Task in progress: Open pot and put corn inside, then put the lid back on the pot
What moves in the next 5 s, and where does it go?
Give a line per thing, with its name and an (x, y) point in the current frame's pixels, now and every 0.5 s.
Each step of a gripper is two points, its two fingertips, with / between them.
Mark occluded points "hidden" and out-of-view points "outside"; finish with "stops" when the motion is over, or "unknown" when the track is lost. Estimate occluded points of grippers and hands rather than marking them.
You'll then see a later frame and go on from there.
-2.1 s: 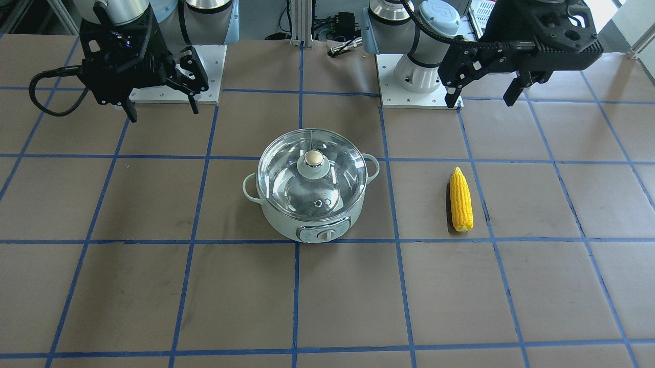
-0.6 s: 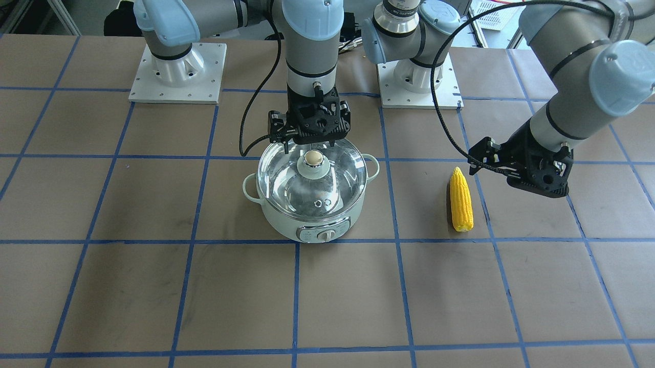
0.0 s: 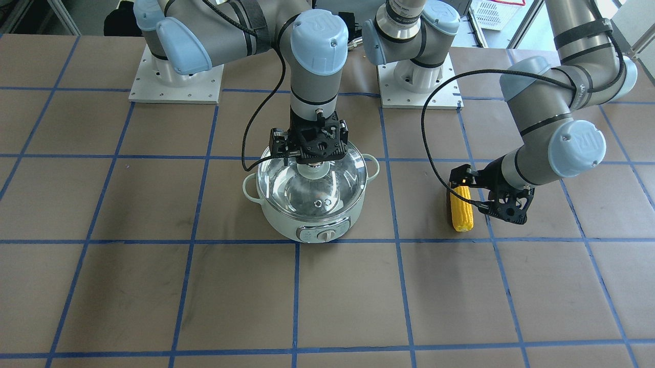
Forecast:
glass pot lid with knob: (311, 174) (311, 174) (311, 174) (311, 174) (309, 174) (308, 174) (274, 174) (183, 175) (92, 177) stops
yellow corn cob: (462, 199) (462, 199) (462, 199) (462, 198) (472, 184) (481, 171) (469, 158) (410, 147) (352, 137) (338, 151) (325, 166)
robot's left gripper: (486, 199)/(452, 188) (481, 208)/(448, 198) (477, 215)/(446, 206) (466, 213)/(451, 209) (469, 196)/(454, 194) (489, 181)/(476, 181) (479, 165)/(466, 167) (407, 149)/(393, 150) (361, 146)/(347, 145) (329, 164)/(315, 163) (322, 181)/(309, 180)
robot's right gripper: (325, 164)/(285, 169) (330, 172)/(291, 178) (329, 172)/(289, 176) (328, 171)/(292, 175) (327, 171)/(305, 174) (327, 171)/(305, 174) (290, 167)/(264, 170) (167, 165)/(137, 169) (91, 164)/(60, 170) stops

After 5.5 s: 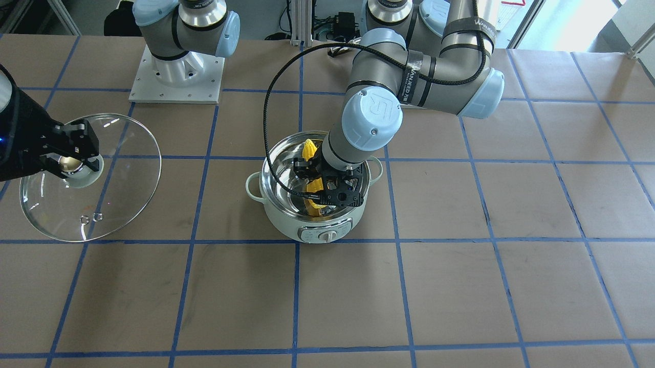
glass pot lid with knob: (90, 178) (95, 176) (99, 175) (155, 171) (220, 167) (284, 167) (303, 170) (314, 174) stops
robot's left gripper: (322, 185)/(308, 185) (326, 186)/(305, 184) (339, 180)/(301, 178) (399, 178)/(357, 180) (478, 161)/(427, 164) (491, 140)/(438, 142) (472, 146)/(424, 148) (468, 140)/(420, 141) (463, 141)/(417, 141) stops
robot's right gripper: (88, 166)/(57, 173) (90, 165)/(59, 171) (94, 165)/(63, 170) (151, 163)/(121, 167) (236, 156)/(208, 161) (298, 157)/(273, 161) (319, 168)/(296, 171) (326, 173)/(303, 176) stops

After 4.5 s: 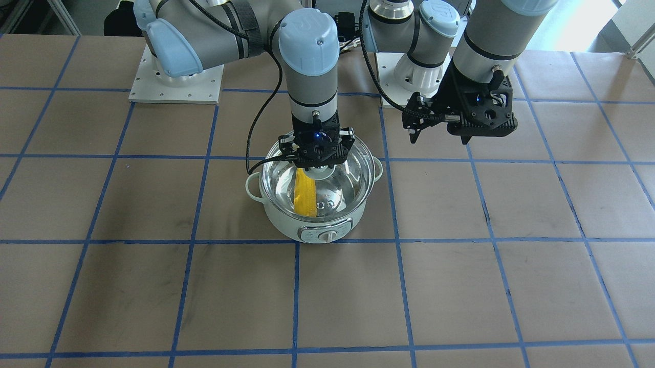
robot's right gripper: (329, 172)/(306, 174) (328, 173)/(305, 175) (327, 173)/(305, 175) (326, 171)/(304, 173) (326, 172)/(304, 174) (331, 170)/(297, 174) (319, 171)/(275, 177) (233, 143)/(178, 152) (187, 114)/(125, 122) stops

